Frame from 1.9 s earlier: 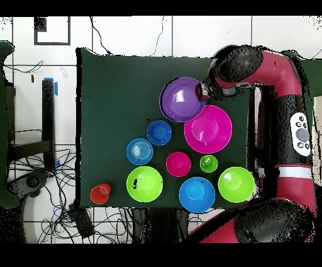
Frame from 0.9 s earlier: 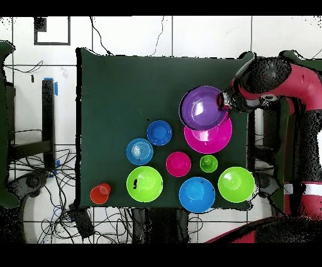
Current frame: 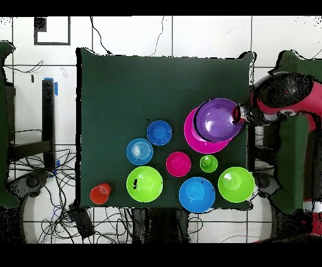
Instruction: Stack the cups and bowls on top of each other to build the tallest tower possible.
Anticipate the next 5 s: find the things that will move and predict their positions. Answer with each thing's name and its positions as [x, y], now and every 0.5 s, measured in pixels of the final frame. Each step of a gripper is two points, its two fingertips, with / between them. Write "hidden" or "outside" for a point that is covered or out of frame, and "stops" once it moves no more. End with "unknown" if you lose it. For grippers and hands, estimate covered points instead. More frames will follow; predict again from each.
purple bowl: [218, 120] [222, 135] [219, 141] [216, 141] [213, 138] [208, 134] [203, 134] [205, 132] [207, 130] stops
gripper: [238, 124]/[238, 124] [241, 139]/[241, 139] [236, 143]/[236, 143] [234, 142]/[234, 142] [230, 137]/[230, 137] [224, 134]/[224, 134] [220, 135]/[220, 135] [221, 132]/[221, 132] [223, 128]/[223, 128] [217, 126]/[225, 127] [217, 126]/[225, 126]

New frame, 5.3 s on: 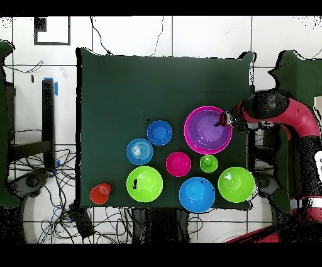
gripper: [221, 123]/[230, 123] [227, 116]/[236, 116] [231, 110]/[242, 109] [227, 117]/[237, 116] [221, 120]/[222, 120] [216, 116]/[216, 116] [213, 114]/[213, 114] [216, 116]/[216, 116] [220, 118]/[220, 118] [216, 120]/[216, 120] [211, 122]/[211, 122]

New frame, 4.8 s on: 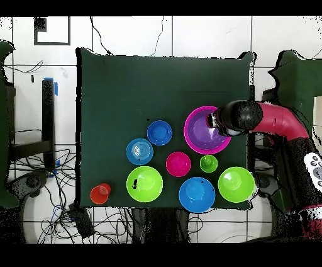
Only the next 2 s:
gripper: [215, 121]/[215, 121] [210, 123]/[210, 123] [204, 129]/[204, 129] [202, 131]/[202, 131] [201, 132]/[201, 132]

